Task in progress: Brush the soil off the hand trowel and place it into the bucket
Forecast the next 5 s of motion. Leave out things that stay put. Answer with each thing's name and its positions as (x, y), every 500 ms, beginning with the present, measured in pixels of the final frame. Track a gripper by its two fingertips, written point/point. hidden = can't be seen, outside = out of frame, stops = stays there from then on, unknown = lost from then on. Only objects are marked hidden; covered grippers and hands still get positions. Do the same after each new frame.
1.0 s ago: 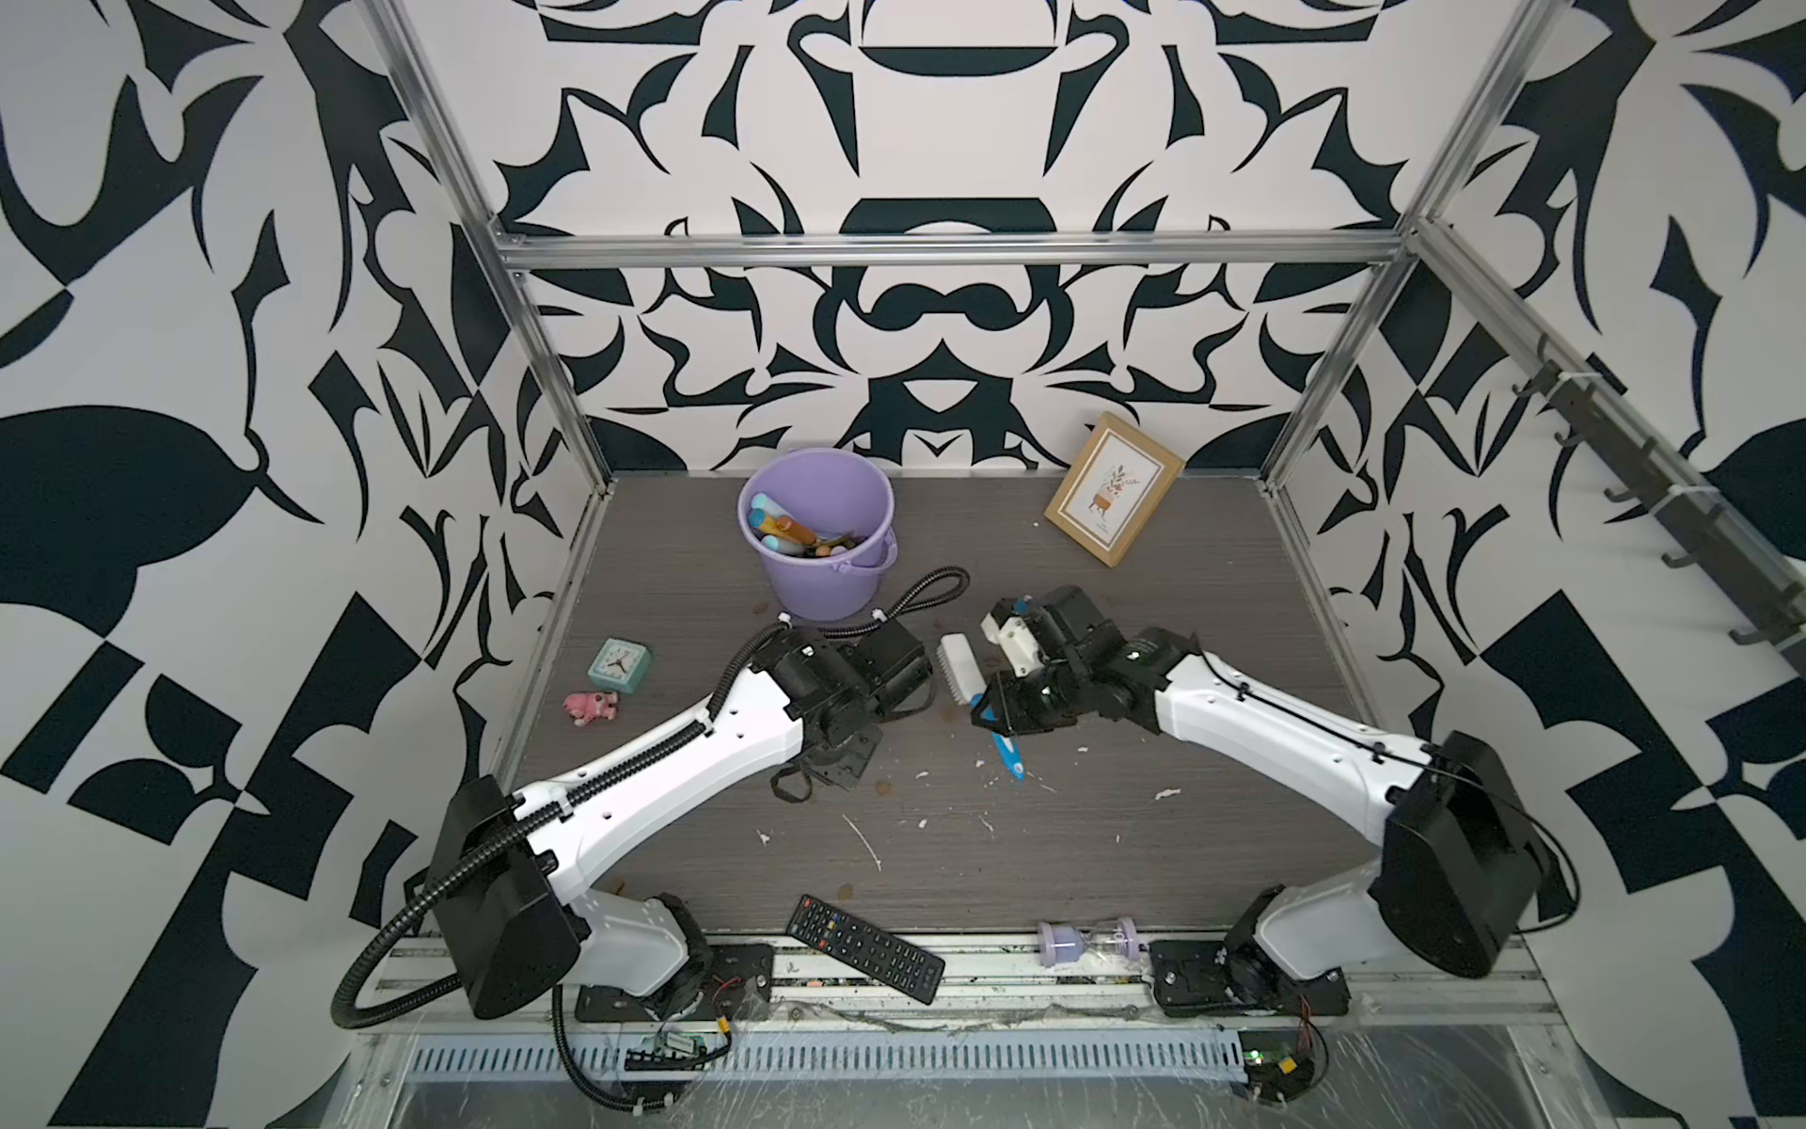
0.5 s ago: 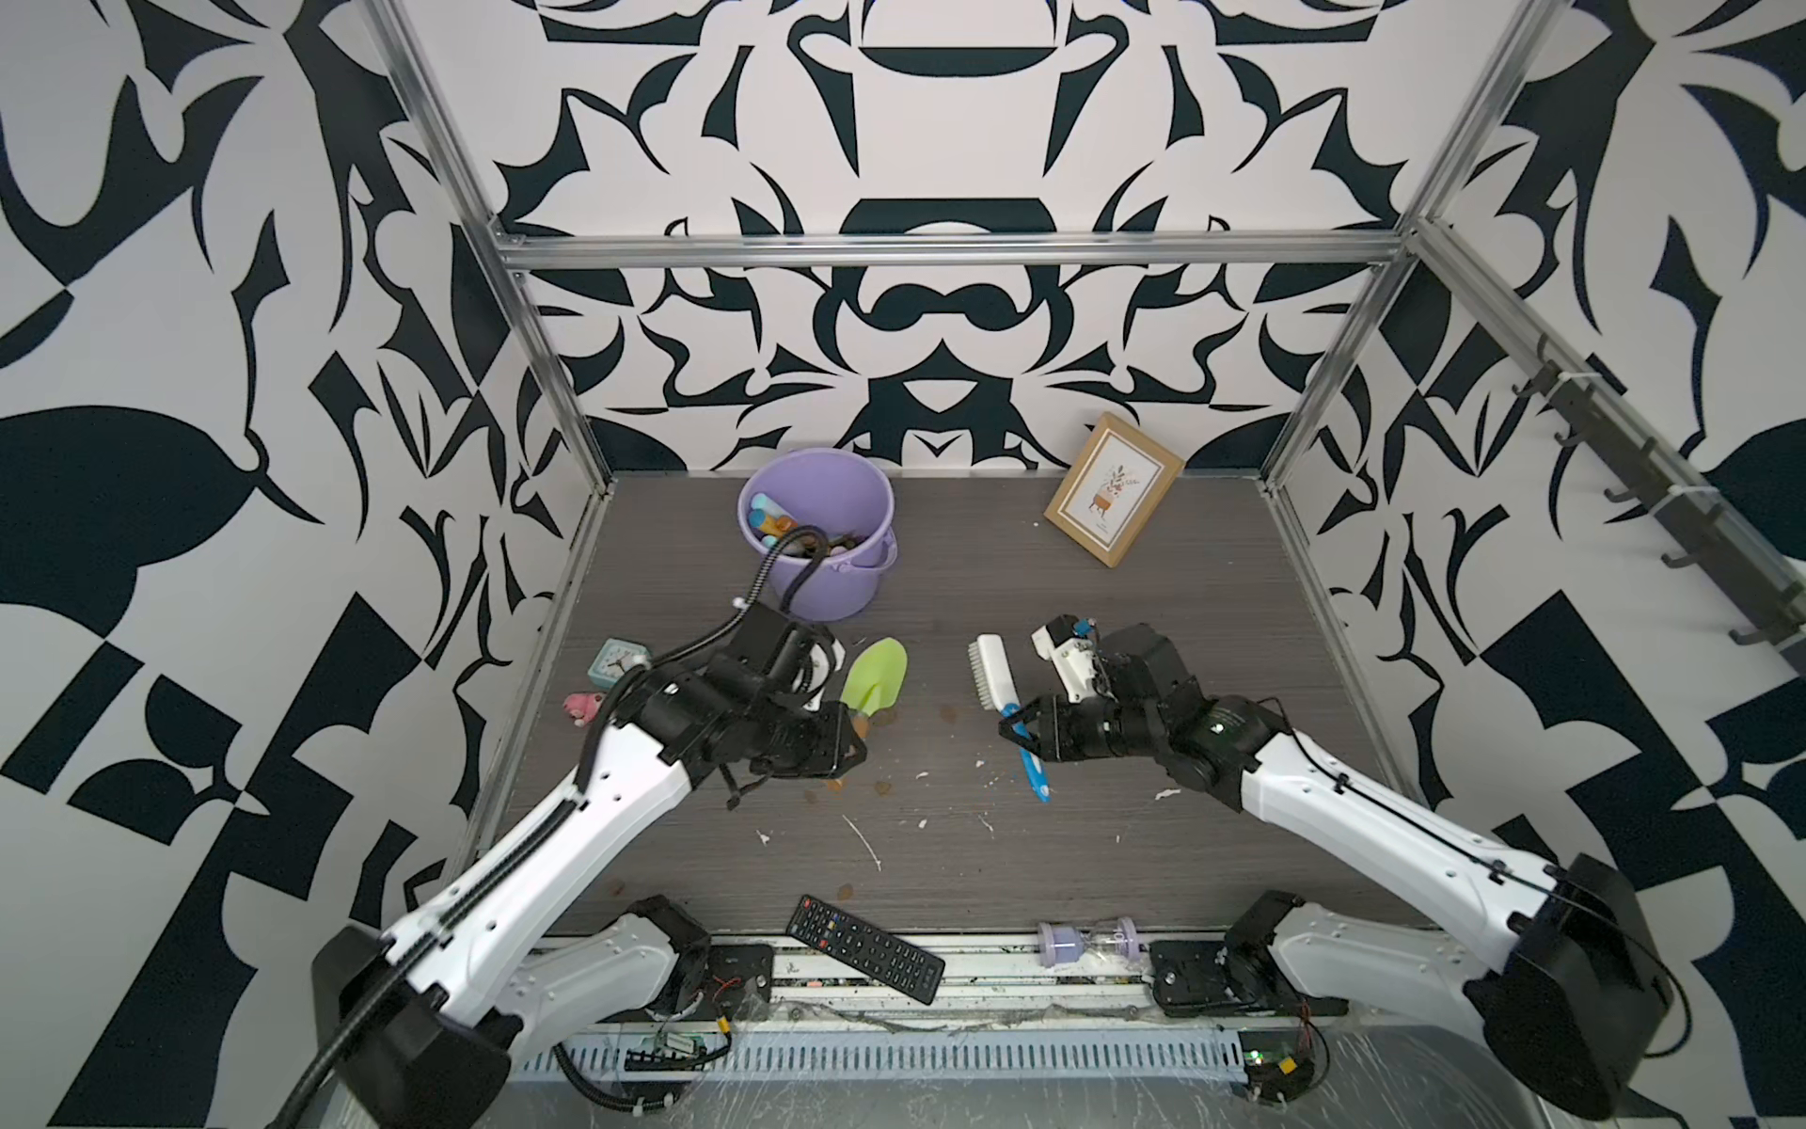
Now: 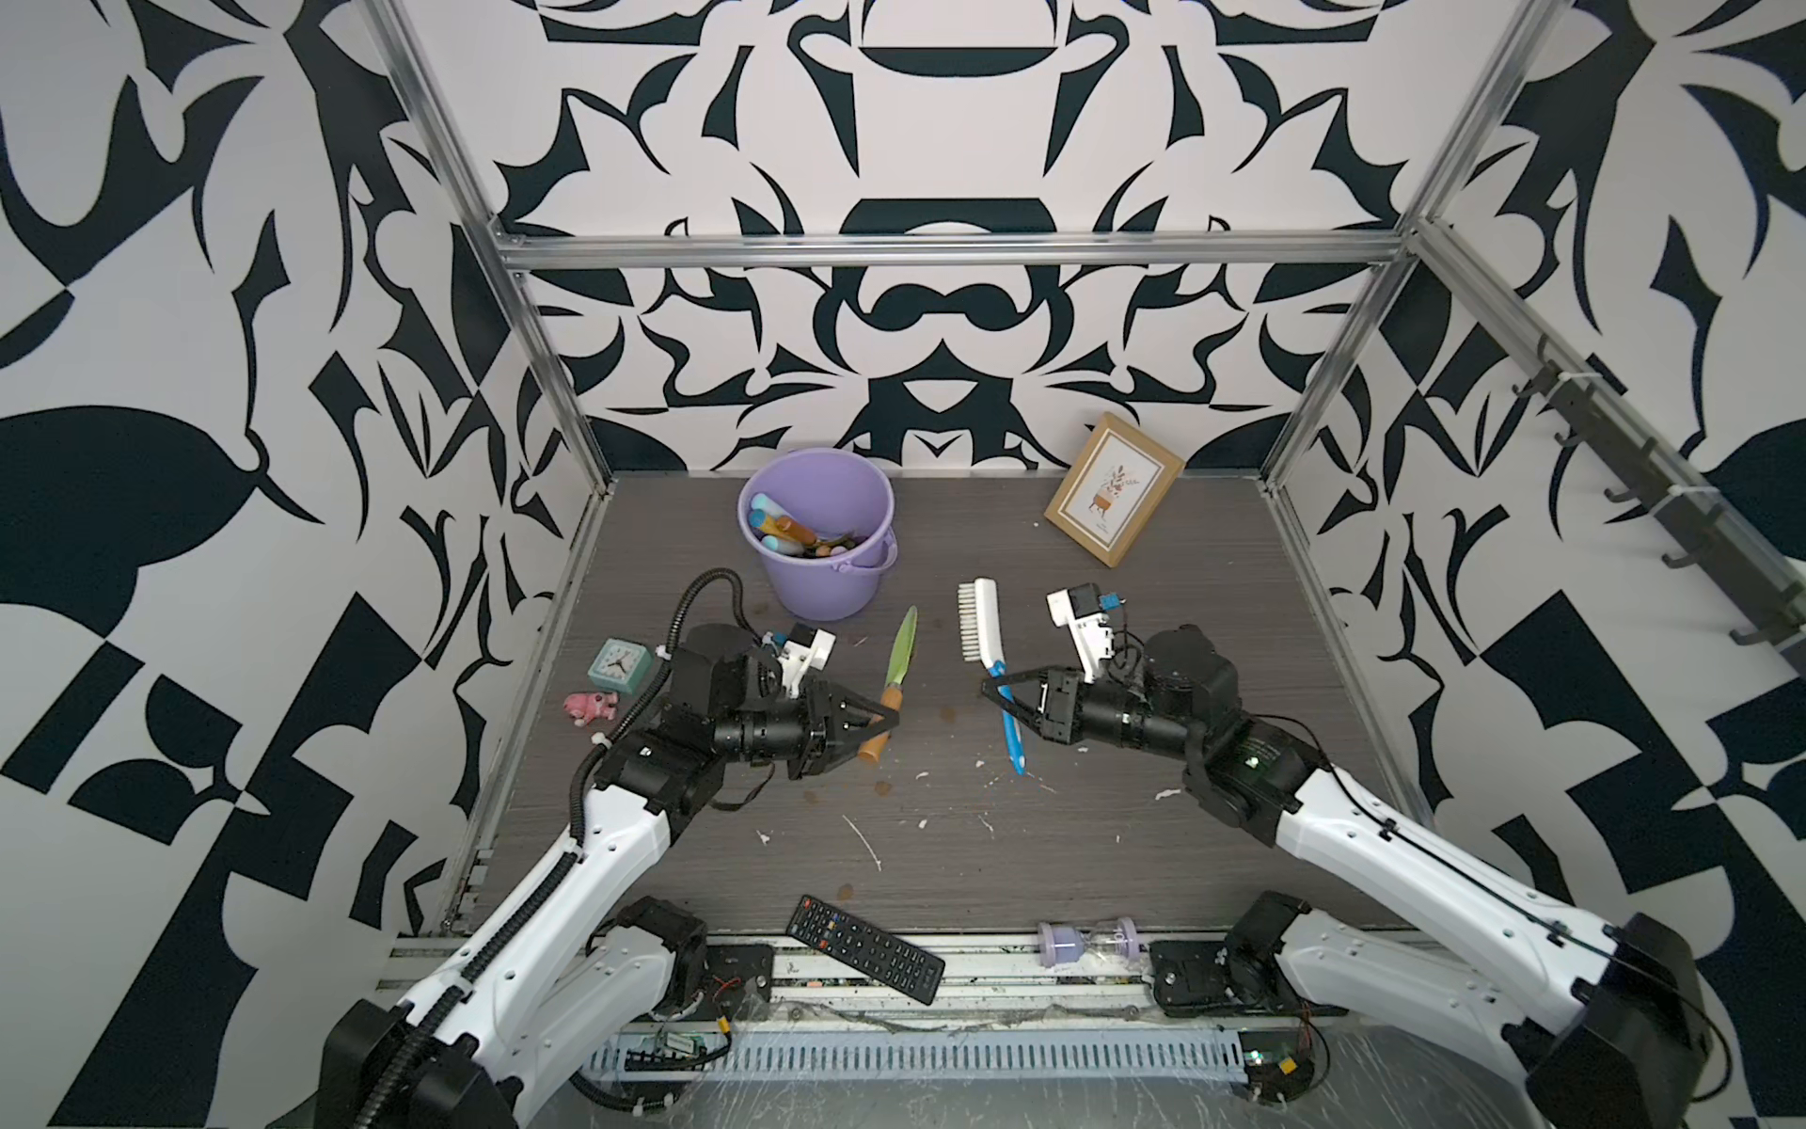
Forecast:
green hand trowel with wooden handle: (895, 680) (897, 668) (900, 655) (881, 629) (882, 653) (883, 636) (851, 576) (815, 529) (811, 509) (816, 505) (825, 526)
white brush with blue handle: (993, 672) (988, 683) (982, 694) (984, 718) (933, 659) (906, 628) (996, 640) (1082, 678) (1086, 700) stops
left gripper: (897, 714)/(889, 725) (900, 697)/(892, 710) (903, 680)/(895, 694) (887, 671)/(878, 683) (890, 680)/(882, 694) (892, 656)/(883, 670) (864, 614)/(856, 628) (827, 580)/(818, 594) (817, 547)/(803, 559) (822, 527)/(804, 539) (838, 532)/(818, 546)
right gripper: (990, 683)/(996, 697) (983, 694)/(989, 708) (976, 706)/(982, 720) (976, 727)/(982, 741) (933, 668)/(939, 682) (909, 634)/(913, 648) (993, 646)/(996, 660) (1073, 684)/(1076, 698) (1078, 705)/(1082, 719) (1076, 714)/(1082, 727) (1078, 721)/(1086, 733)

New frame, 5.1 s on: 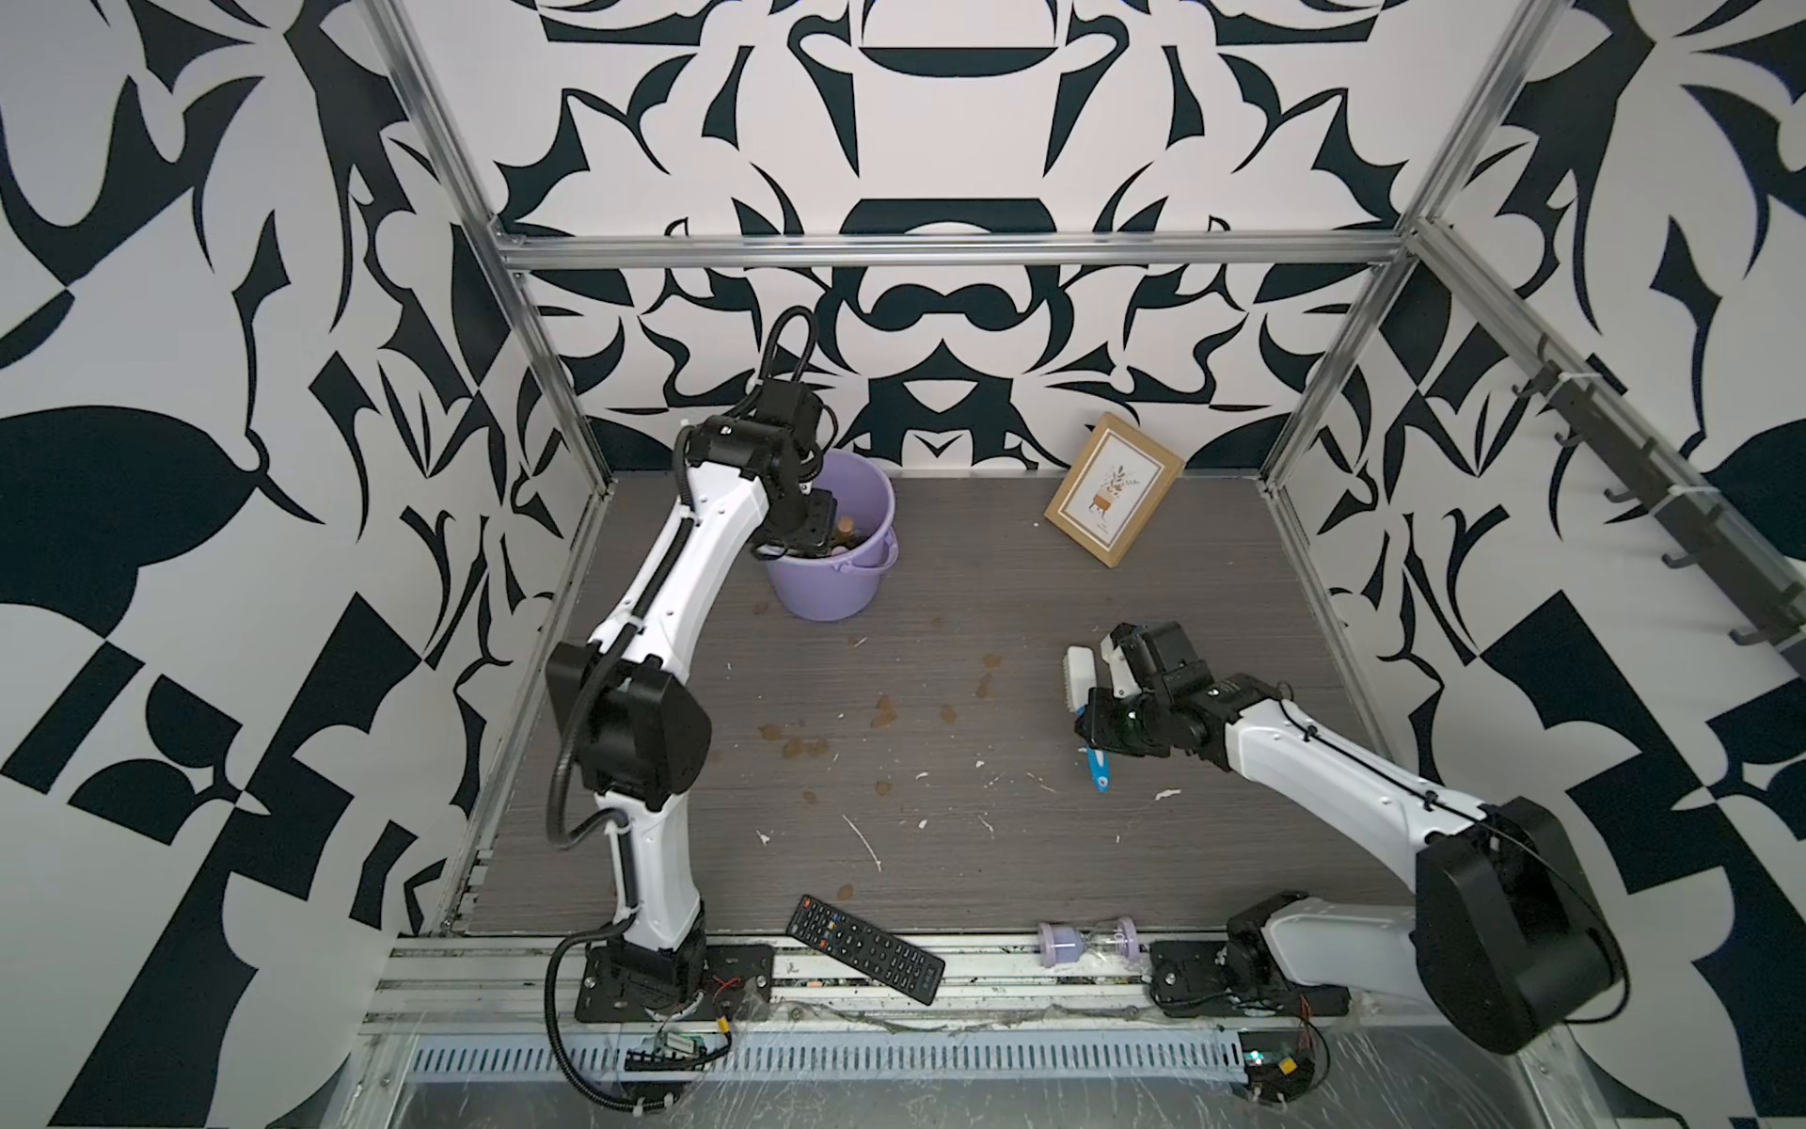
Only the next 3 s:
left gripper: (841, 533)/(821, 548) (806, 597)/(802, 642) (805, 632)/(805, 681) (798, 644)/(801, 690) (770, 680)/(759, 697) (748, 652)/(742, 686) (748, 635)/(742, 672)
right gripper: (1078, 723)/(1086, 734) (1090, 725)/(1096, 739) (1092, 723)/(1098, 739) (1105, 689)/(1107, 715) (1084, 658)/(1089, 692) (1140, 649)/(1143, 686) (1146, 666)/(1146, 700)

